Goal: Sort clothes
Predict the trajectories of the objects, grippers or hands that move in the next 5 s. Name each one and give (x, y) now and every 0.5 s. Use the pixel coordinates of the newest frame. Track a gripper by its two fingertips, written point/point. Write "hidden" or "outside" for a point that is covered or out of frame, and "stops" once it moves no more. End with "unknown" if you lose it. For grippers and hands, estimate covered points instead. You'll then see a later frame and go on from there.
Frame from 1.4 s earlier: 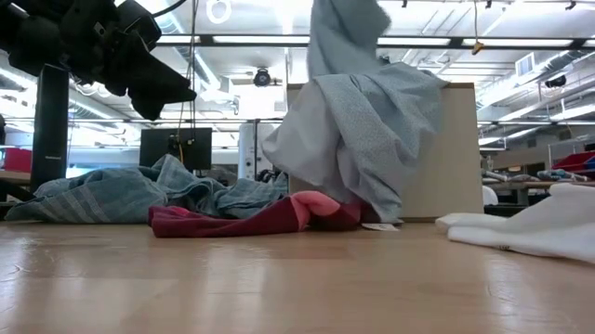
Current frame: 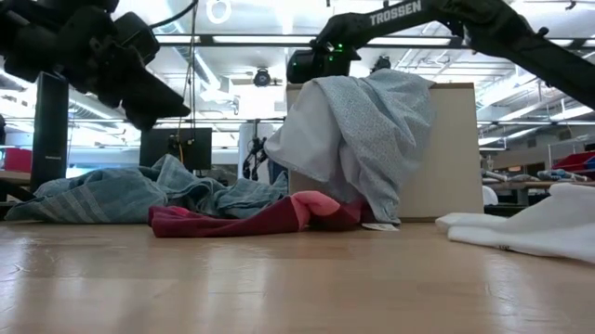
light blue patterned shirt: (355, 137) (355, 137) (355, 137) (355, 137) (355, 137) (353, 137) (341, 126) (338, 80) (348, 84) (352, 91) (348, 101)
robot's right gripper: (322, 155)/(328, 155) (332, 104)/(338, 106) (363, 23)/(369, 28) (432, 19)/(437, 25) (438, 97)/(442, 101) (411, 129)/(417, 133) (352, 108)/(355, 110) outside outside (359, 50)/(359, 50) (345, 138)/(351, 139)

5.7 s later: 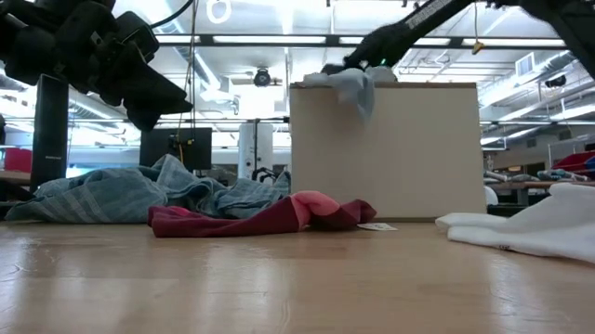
light blue patterned shirt: (351, 102) (353, 101) (355, 100) hidden (368, 79) (379, 93) (388, 104) (389, 107) (389, 107) hidden hidden
robot's right gripper: (343, 180)/(355, 180) (362, 84)/(374, 92) (366, 110)/(377, 117) (375, 194)/(385, 192) (367, 135)/(377, 136) (391, 91)/(401, 87) (437, 112)/(443, 105) (415, 99)/(423, 98) (391, 113)/(398, 115) (370, 186)/(377, 185) (367, 150)/(375, 151)

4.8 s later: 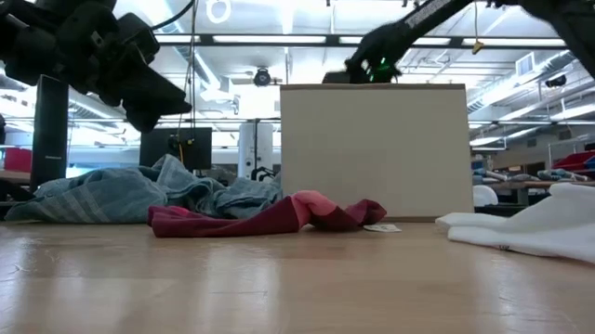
light blue patterned shirt: hidden (375, 83) (376, 104) (376, 104) (374, 103) (371, 102) (368, 103) hidden hidden hidden hidden
robot's left gripper: (189, 106)/(182, 95) (189, 105)/(183, 93) (189, 105)/(183, 94) (189, 105)/(182, 94) (190, 104)/(183, 93) (190, 104)/(183, 93) (190, 104)/(183, 93) (190, 104)/(183, 93) (189, 105)/(183, 93) (189, 104)/(183, 93) (183, 84)/(170, 71)
robot's right gripper: (369, 183)/(376, 183) (375, 99)/(382, 101) (393, 91)/(401, 92) (390, 61)/(395, 65) (382, 76)/(384, 78) (375, 86)/(376, 87) (357, 74)/(357, 74) (364, 91)/(367, 92) (371, 88)/(378, 91) (392, 26)/(396, 37) (369, 96)/(370, 103)

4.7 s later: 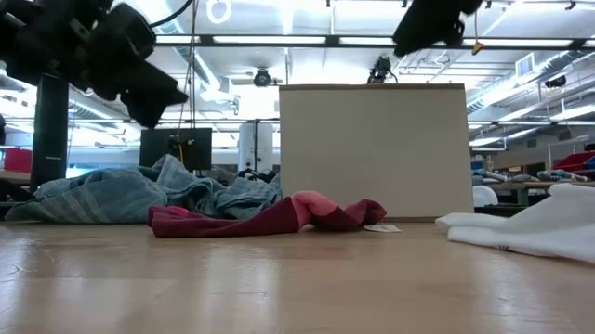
maroon and pink sock with tag: (340, 212) (340, 212) (343, 213) (352, 161) (352, 57) hidden hidden hidden hidden hidden hidden
maroon and pink sock: (230, 222) (230, 222) (230, 222) (230, 222) (230, 222) (230, 222) (230, 222) (230, 222) (231, 222) (235, 223) (242, 224)
robot's left gripper: (185, 98)/(175, 86) (182, 85)/(170, 72) (182, 85)/(170, 72) (183, 84)/(170, 72) (181, 88)/(169, 75) (180, 90)/(168, 78) stops
robot's right gripper: (396, 43)/(397, 55) (360, 147)/(361, 149) (346, 226)/(352, 222) (355, 162)/(355, 162) (360, 21)/(360, 21) (373, 47)/(374, 48) (384, 63)/(391, 65) (338, 52)/(341, 60) (306, 149)/(310, 151) (283, 213)/(288, 212) (300, 210)/(300, 209)

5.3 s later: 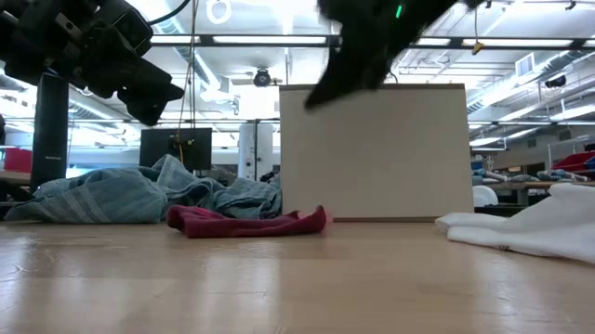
maroon and pink sock: (247, 224) (247, 224) (260, 223) (277, 198) (316, 77) (355, 54) hidden hidden hidden hidden hidden
white sock: (535, 225) (535, 225) (535, 225) (535, 225) (535, 225) (535, 225) (535, 225) (535, 225) (535, 225) (503, 185) (451, 117)
robot's right gripper: (308, 115)/(308, 115) (312, 88)/(312, 89) (269, 205)/(274, 202) (293, 196)/(294, 196) (319, 33)/(319, 34) (348, 31)/(349, 31) (361, 56)/(371, 59) (400, 26)/(406, 39) (452, 89)/(453, 97) (500, 208)/(492, 205) (480, 208)/(479, 208)

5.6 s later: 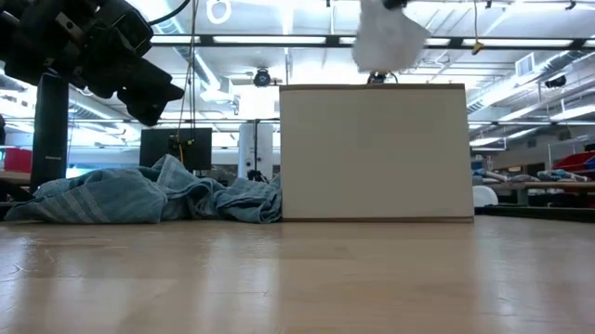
white sock: (388, 36) (363, 47) hidden hidden hidden hidden hidden hidden hidden hidden hidden
robot's left gripper: (180, 92)/(168, 79) (180, 93)/(167, 80) (180, 93)/(167, 80) (182, 88)/(169, 75) (193, 66)/(182, 52) (203, 80)/(198, 70) (206, 91)/(208, 87) (194, 135)/(209, 136) (172, 176)/(193, 175) (175, 211)/(182, 211) (193, 115)/(193, 115)
robot's right gripper: (390, 15)/(390, 15) (364, 25)/(364, 25) (364, 49)/(369, 52) (367, 51)/(375, 56) (395, 32)/(398, 41) (443, 49)/(443, 62) (426, 107)/(430, 117) (416, 100)/(419, 108) stops

